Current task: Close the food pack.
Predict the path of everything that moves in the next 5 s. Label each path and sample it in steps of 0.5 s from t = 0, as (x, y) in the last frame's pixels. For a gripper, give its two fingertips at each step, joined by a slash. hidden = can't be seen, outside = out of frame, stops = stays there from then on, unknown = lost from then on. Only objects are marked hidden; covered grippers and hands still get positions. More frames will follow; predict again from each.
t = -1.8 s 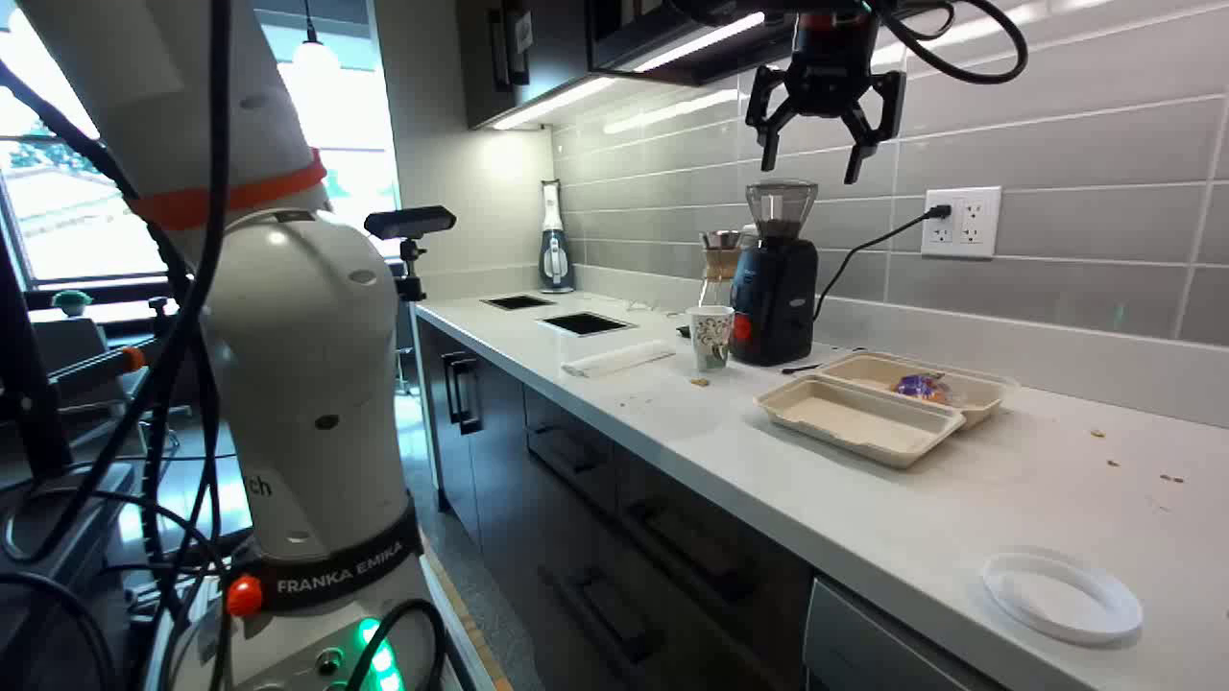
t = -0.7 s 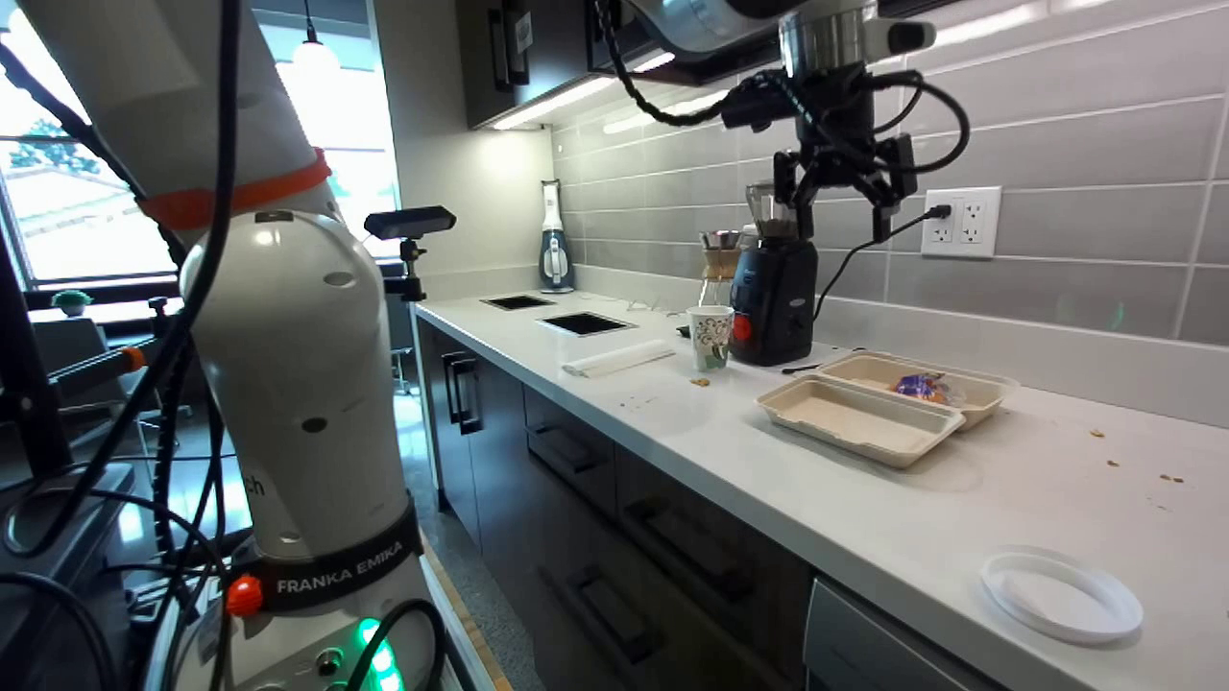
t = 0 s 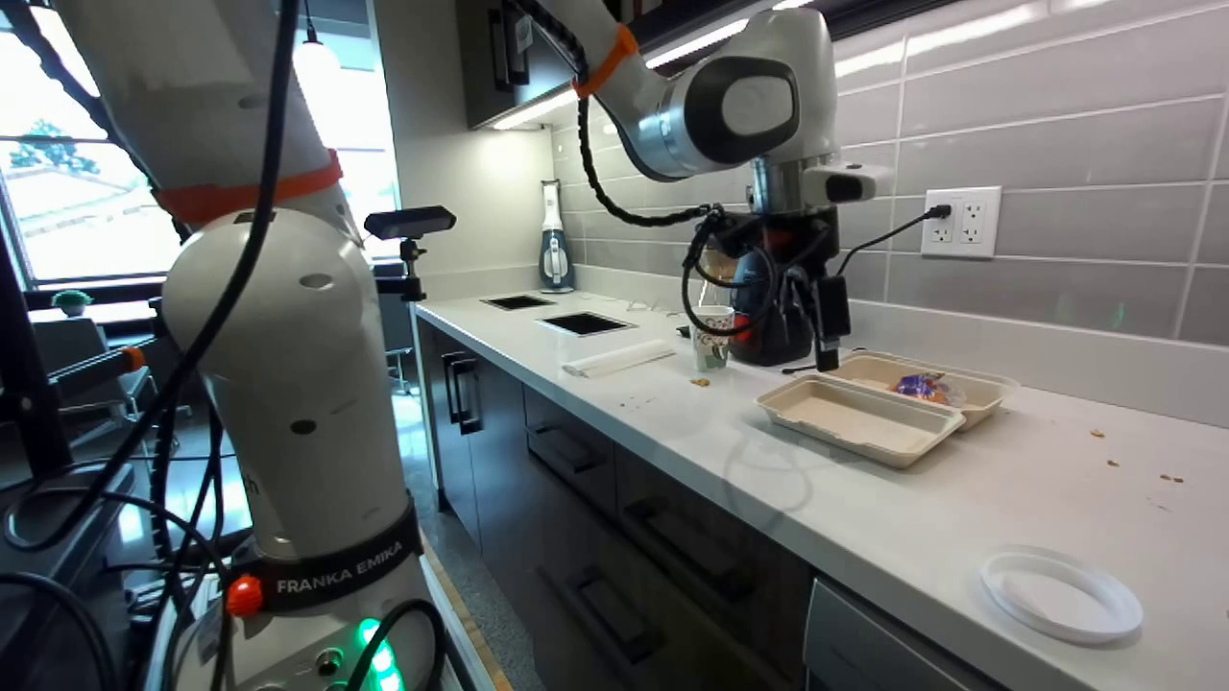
gripper: (828, 370)/(797, 346) (810, 421)/(796, 393) (820, 434)/(813, 404) (827, 440)/(825, 412) (827, 437)/(830, 412) (825, 435)/(830, 413) (826, 433)/(829, 421) (828, 435)/(831, 423) (823, 439)/(826, 427) stops

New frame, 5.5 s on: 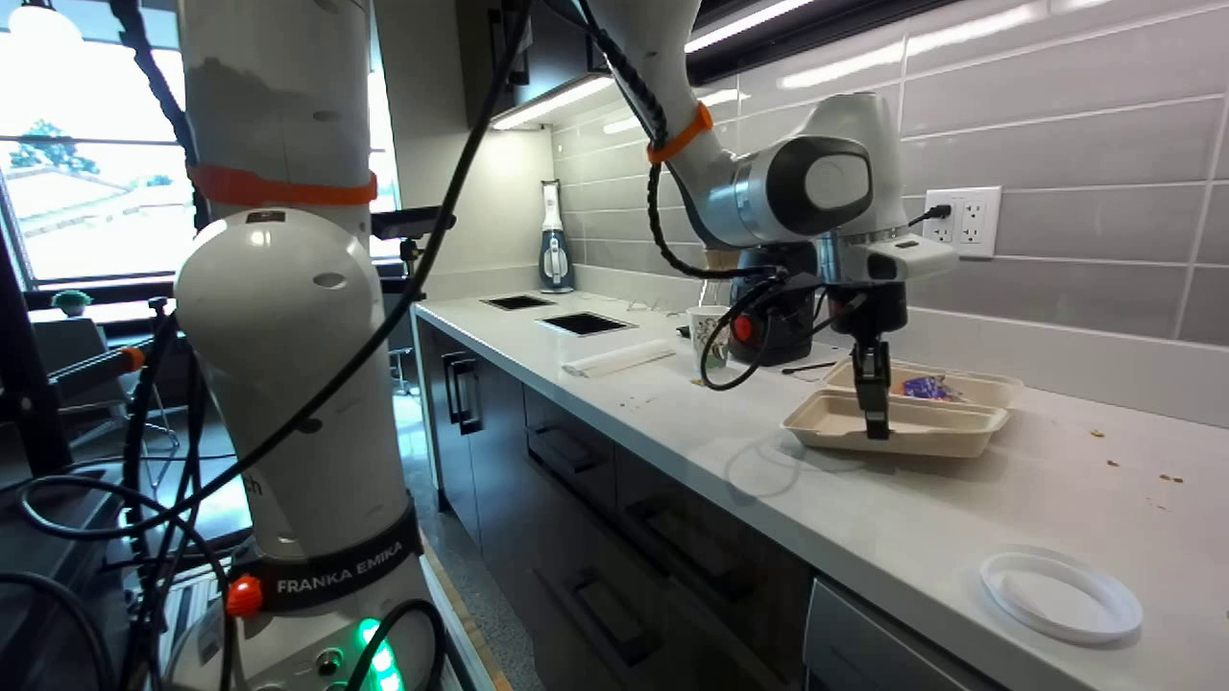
beige clamshell food container: (904, 407) (905, 397) (906, 388) (842, 368) (815, 362) (844, 355) (875, 352) (891, 372) (886, 394) (871, 399) (843, 394)
gripper: (877, 438)/(877, 437) (923, 383)/(923, 383) (939, 347)/(938, 347) (897, 314)/(896, 315) (863, 289)/(862, 290) (862, 283)/(861, 284) (927, 265)/(925, 265) (956, 292)/(954, 293) (970, 316)/(968, 318) (965, 331)/(964, 333) (944, 327)/(943, 329)

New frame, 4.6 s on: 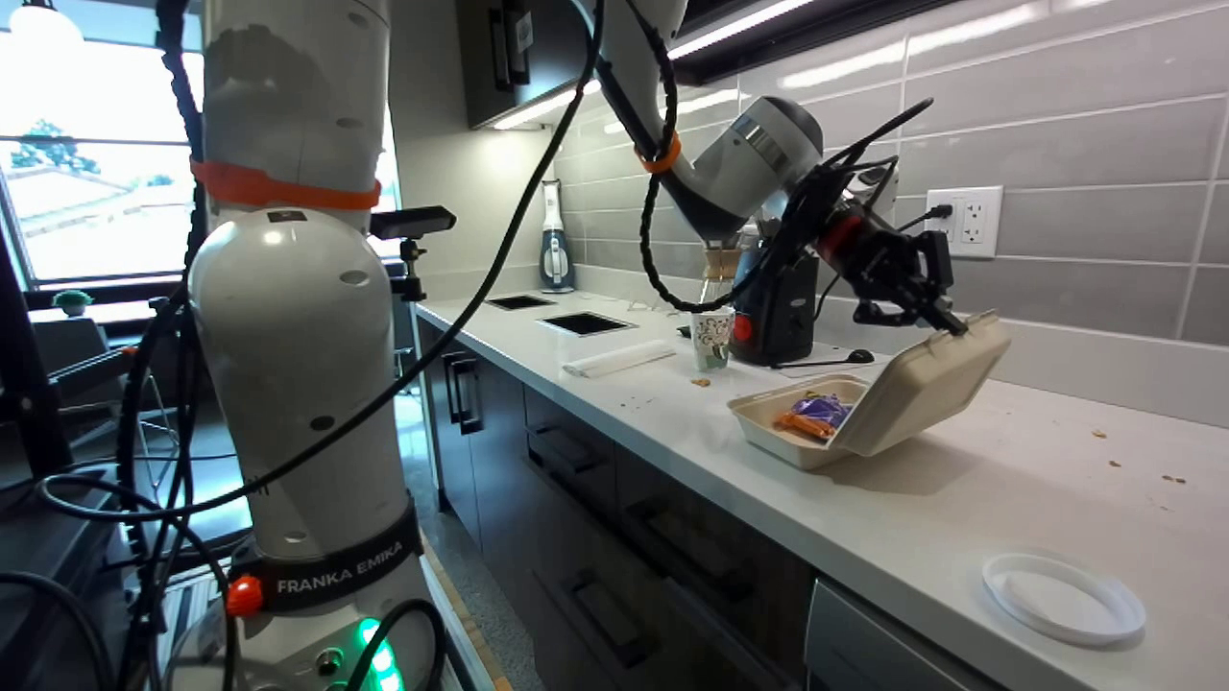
beige clamshell food container: (868, 399) (837, 392) (805, 385) (827, 391) (840, 396) (840, 399) (839, 404) (840, 411) (841, 418) stops
gripper: (963, 331)/(962, 333) (925, 324)/(924, 325) (874, 305)/(873, 306) (892, 283)/(892, 285) (877, 323)/(877, 324) (860, 317)/(859, 318) (837, 335)/(836, 336) (821, 344)/(821, 345) (813, 355)/(812, 356) (802, 373)/(802, 374) (799, 380)/(798, 382)

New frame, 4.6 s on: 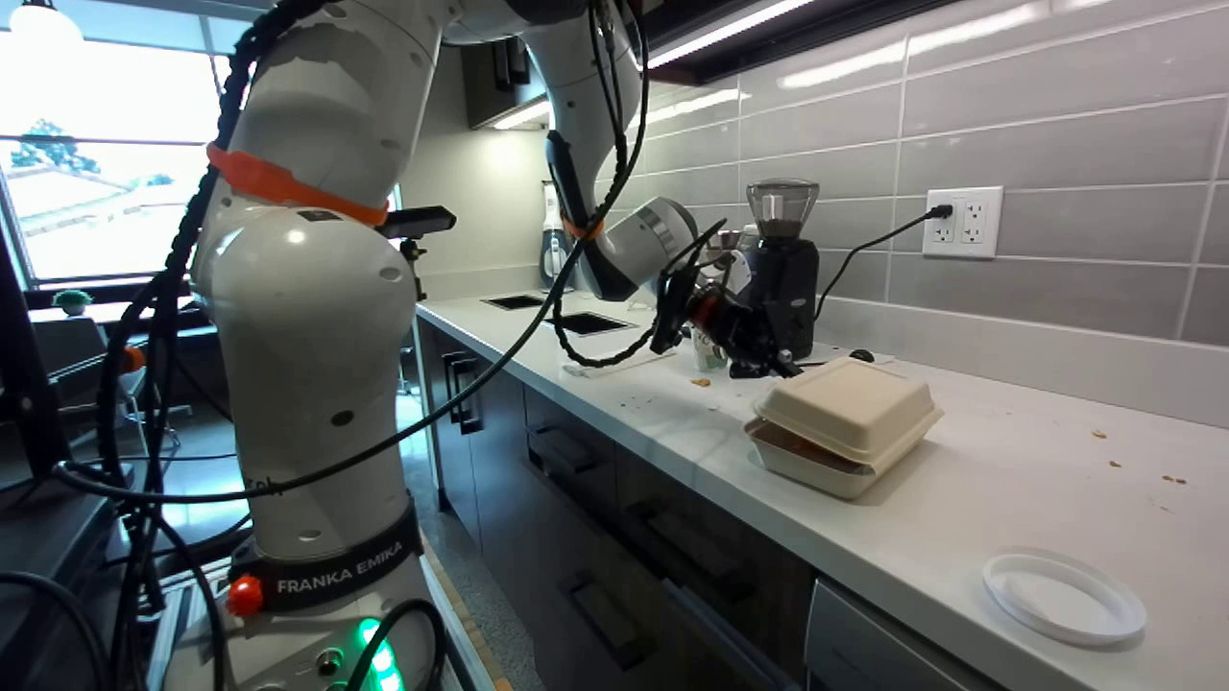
beige clamshell food container: (843, 426) (840, 424) (838, 421) (836, 419) (846, 420) (858, 420) (867, 426) stops
gripper: (801, 375)/(801, 377) (798, 382)/(797, 383) (799, 376)/(785, 400) (802, 371)/(785, 397) (815, 374)/(799, 393) (827, 373)/(807, 390) (831, 382)/(810, 395) (832, 393)/(812, 401) (828, 400)/(808, 406) stops

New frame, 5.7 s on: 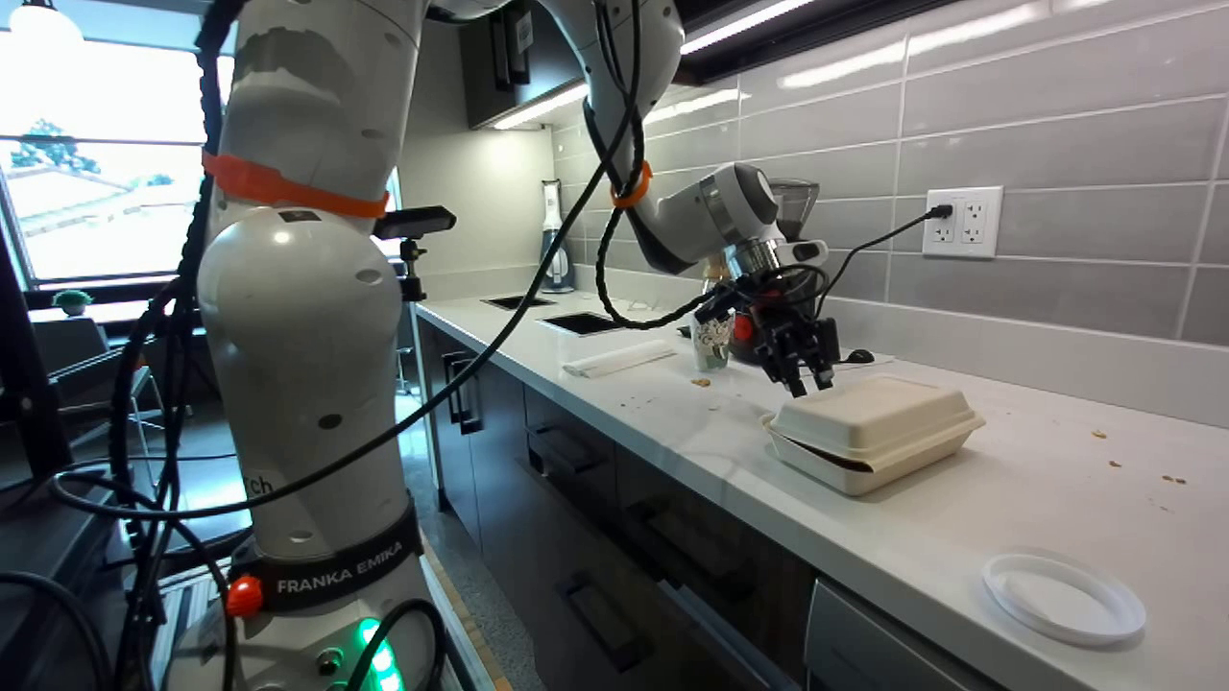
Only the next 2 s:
gripper: (831, 397)/(807, 405) (832, 382)/(802, 391) (853, 320)/(805, 340) (875, 262)/(817, 285) (862, 244)/(797, 260)

